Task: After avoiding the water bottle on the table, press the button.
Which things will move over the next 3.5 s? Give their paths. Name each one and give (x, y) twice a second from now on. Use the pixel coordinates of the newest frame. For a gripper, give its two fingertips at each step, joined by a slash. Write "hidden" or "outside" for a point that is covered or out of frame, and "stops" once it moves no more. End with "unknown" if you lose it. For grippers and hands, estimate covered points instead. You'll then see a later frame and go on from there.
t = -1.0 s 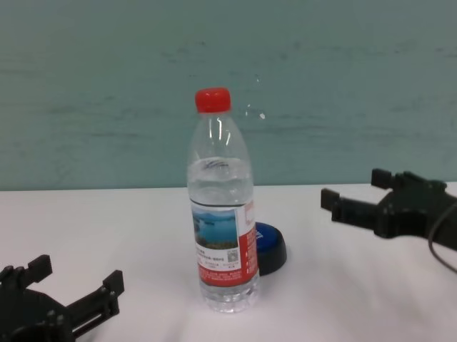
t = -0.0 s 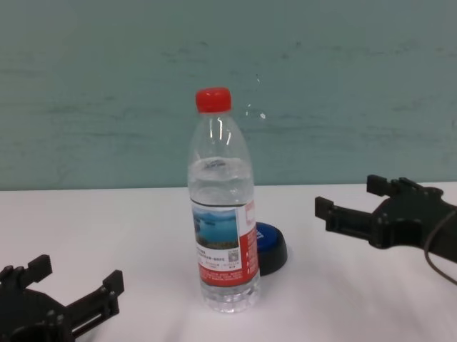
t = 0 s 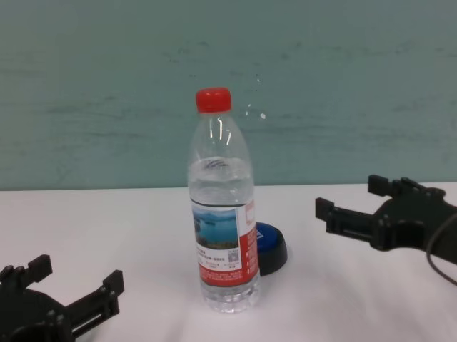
right gripper: (320, 207)/(373, 184) (319, 216)/(378, 192) (309, 244)/(366, 224) (309, 250)/(366, 232) stops

